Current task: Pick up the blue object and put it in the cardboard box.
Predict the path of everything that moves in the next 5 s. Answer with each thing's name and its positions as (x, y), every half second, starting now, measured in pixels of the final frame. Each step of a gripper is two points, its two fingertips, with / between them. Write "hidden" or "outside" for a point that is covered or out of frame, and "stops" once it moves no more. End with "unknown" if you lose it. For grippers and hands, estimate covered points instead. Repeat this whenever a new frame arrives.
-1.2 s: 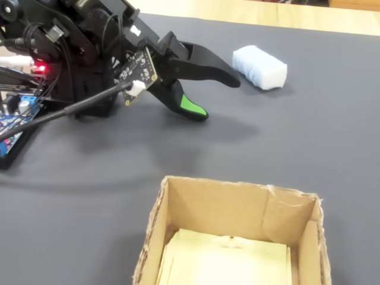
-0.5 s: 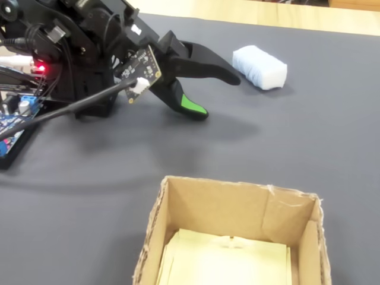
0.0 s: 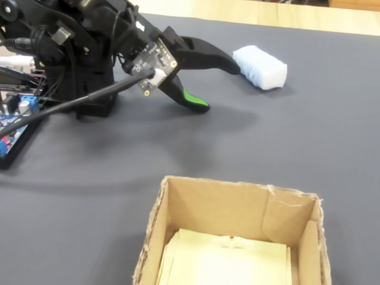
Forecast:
light blue foam block: (260, 68) (260, 68) (260, 68) (260, 68) (260, 68) (259, 69) (261, 58) (261, 52) (249, 69) (235, 92) (255, 126)
gripper: (233, 79)/(210, 101) (228, 67)/(208, 91) (222, 57)/(203, 81) (229, 41)/(207, 64) (257, 34)/(232, 52) (265, 46)/(242, 60) (257, 43)/(248, 49) (266, 29)/(256, 39) (260, 45)/(250, 56) (273, 69)/(264, 79) (294, 45)/(288, 60)

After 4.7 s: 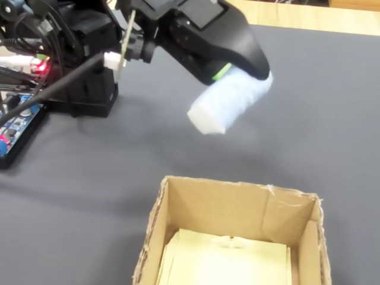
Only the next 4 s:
light blue foam block: (230, 99) (272, 143) (238, 188) (205, 234) (185, 261) stops
gripper: (265, 77)/(258, 87) (328, 102)/(320, 113) (280, 191)/(274, 193) (290, 184)/(272, 189) (336, 68)/(300, 101) (277, 58)/(252, 87) (235, 93)/(211, 112) (230, 98)/(206, 116) (230, 98)/(206, 116)

